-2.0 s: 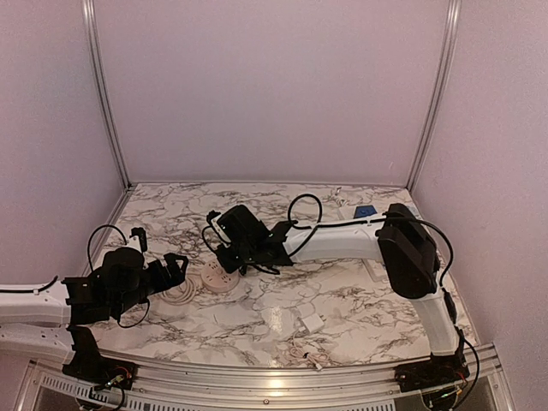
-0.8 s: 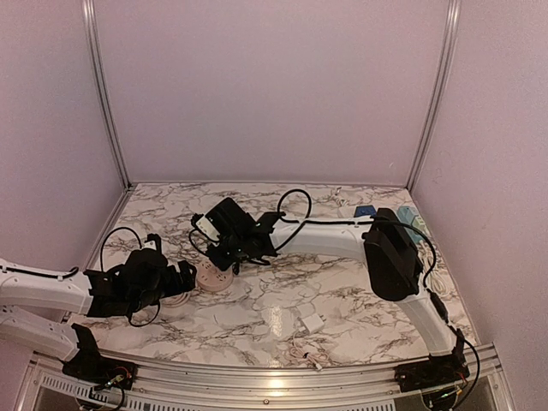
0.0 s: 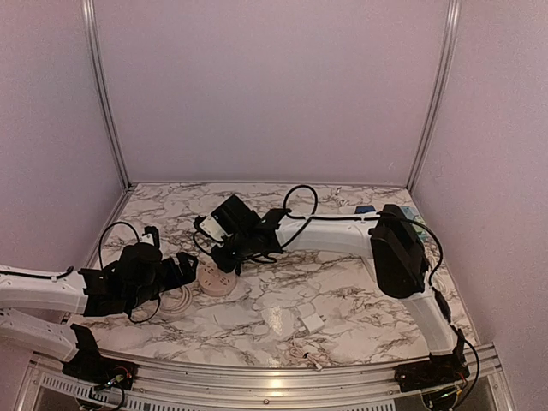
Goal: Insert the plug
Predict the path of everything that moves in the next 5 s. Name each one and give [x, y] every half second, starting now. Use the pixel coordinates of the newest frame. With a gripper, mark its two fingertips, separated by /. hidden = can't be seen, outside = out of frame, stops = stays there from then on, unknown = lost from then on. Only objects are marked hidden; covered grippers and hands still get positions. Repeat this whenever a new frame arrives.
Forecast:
white charger with cable: [313, 323] [313, 323] [313, 323] [313, 323] hidden hidden [289, 313] [279, 310] [267, 311] [257, 316] [254, 326]
robot's left gripper: [167, 269]/[196, 260] [166, 270]/[195, 260] [163, 267]/[192, 258] [162, 264]/[190, 255] [162, 264]/[191, 257] [161, 263]/[190, 256] [158, 253]/[187, 252] [166, 236]/[194, 246] [172, 219]/[197, 249] [192, 231]/[205, 284] [227, 276]/[221, 337]
robot's right gripper: [218, 264]/[222, 259] [228, 284]/[238, 273] [258, 291]/[270, 278] [312, 320]/[326, 309] [303, 328]/[319, 316] [305, 329]/[315, 322] [293, 319]/[303, 311] [275, 315]/[282, 306] [266, 314]/[268, 302] [263, 326]/[260, 313] [264, 336]/[256, 323]

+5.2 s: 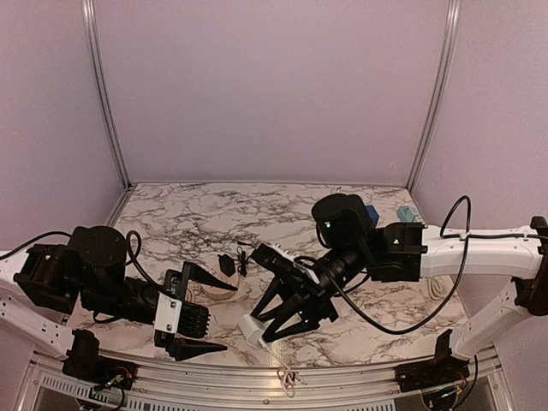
white charger with cable: [252, 331] [250, 336] [250, 342] [250, 348] [247, 337] [244, 326] [240, 316] [238, 308] [237, 310] [235, 310] [231, 306]
robot's left gripper: [236, 291]/[226, 348] [250, 317]/[238, 361] [251, 327]/[244, 355] [255, 344]/[252, 353] [253, 340]/[250, 353] [246, 330]/[245, 345] [237, 311]/[239, 323] [234, 302]/[238, 313] [233, 308]/[237, 318] [233, 306]/[237, 317] [206, 280]/[220, 313]
robot's right gripper: [264, 338]/[255, 326] [263, 342]/[251, 331] [264, 346]/[251, 337] [262, 350]/[250, 341] [259, 343]/[244, 324] [263, 302]/[259, 272] [276, 297]/[270, 267] [260, 327]/[251, 297] [245, 328]/[239, 301] [242, 321]/[238, 302] [240, 308]/[240, 301]

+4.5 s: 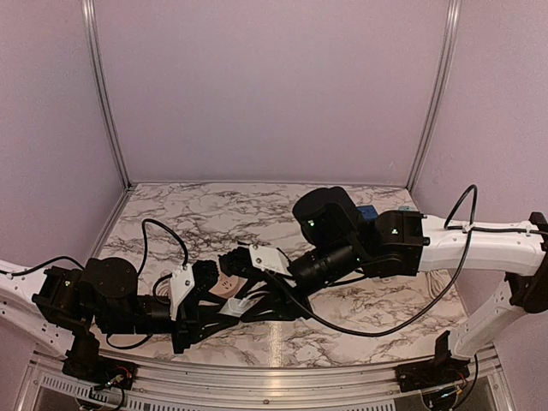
round pink power socket with coiled cord: [219, 283] [219, 283] [219, 283] [219, 283] [219, 283] [219, 283] [219, 283] [232, 286] [246, 289] stops
white charger with cable: [235, 310] [230, 306] [213, 275] [212, 273] hidden hidden hidden hidden hidden hidden hidden
robot's left gripper: [233, 307]/[237, 317] [199, 275]/[215, 310] [133, 257]/[161, 264] [148, 265]/[183, 277] [160, 263]/[195, 276] [160, 258]/[195, 272] [156, 254]/[190, 267] [155, 257]/[189, 269] stops
robot's right gripper: [242, 320]/[238, 302] [240, 307]/[239, 300] [211, 277]/[215, 273] [210, 271]/[215, 268] [211, 276]/[216, 273] [208, 279]/[214, 276] [210, 280]/[215, 277] [235, 286]/[240, 282] [239, 290]/[244, 286] stops

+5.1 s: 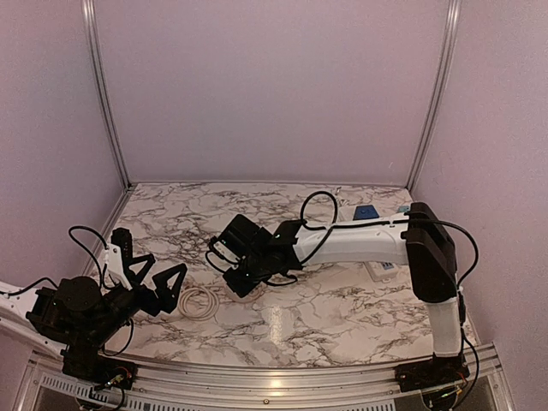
robot's left gripper: [153, 258]/[185, 267] [153, 258]/[184, 267] [155, 259]/[187, 269] [156, 260]/[189, 271] [176, 263]/[212, 277] [214, 271]/[244, 288] [229, 272]/[249, 285] [238, 272]/[247, 278] [236, 274]/[249, 282] [233, 274]/[249, 282] [229, 274]/[247, 283]
robot's right gripper: [236, 292]/[241, 288] [235, 287]/[239, 284] [239, 298]/[251, 288] [230, 283]/[257, 261] [267, 249]/[301, 228] [297, 247]/[332, 230] [314, 240]/[350, 226] [319, 241]/[354, 228] [318, 242]/[353, 228] [317, 243]/[353, 229] [315, 246]/[350, 232]

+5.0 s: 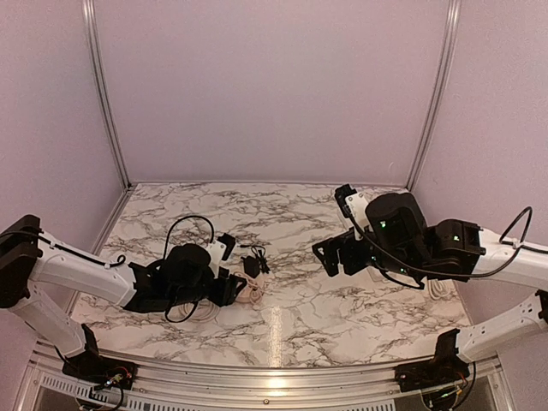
round pink power socket with coiled cord: [245, 289] [247, 287] [251, 284] [259, 279] hidden hidden hidden hidden [279, 251] [290, 245] [298, 247]
black plug adapter: [252, 266] [255, 265] [259, 262] [261, 255] hidden hidden [261, 253] [267, 247] [277, 234] [288, 227] [292, 229]
white charger with cable: [236, 283] [240, 281] [247, 278] [259, 275] hidden hidden hidden hidden hidden hidden [311, 241]
robot's left gripper: [228, 275]/[245, 284] [220, 288]/[236, 298] [237, 288]/[246, 294] [267, 283]/[278, 289] [213, 268]/[238, 278] [146, 262]/[172, 260] [149, 269]/[178, 269] [164, 274]/[195, 277] [167, 272]/[197, 276] stops
robot's right gripper: [314, 247]/[349, 232] [313, 249]/[348, 234] [313, 249]/[348, 234] [314, 249]/[349, 234] [273, 270]/[304, 248] [212, 291]/[234, 268] [223, 304]/[238, 288] [242, 290]/[248, 285] [284, 275]/[289, 271] [308, 266]/[314, 263] [327, 273]/[332, 270]

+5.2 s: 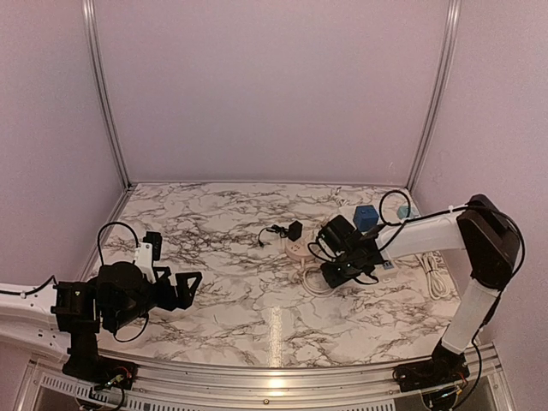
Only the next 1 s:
robot's left gripper: [170, 271]/[200, 276] [178, 262]/[210, 271] [177, 234]/[210, 246]
robot's right gripper: [327, 278]/[339, 272] [316, 237]/[347, 222] [374, 220]/[405, 208]

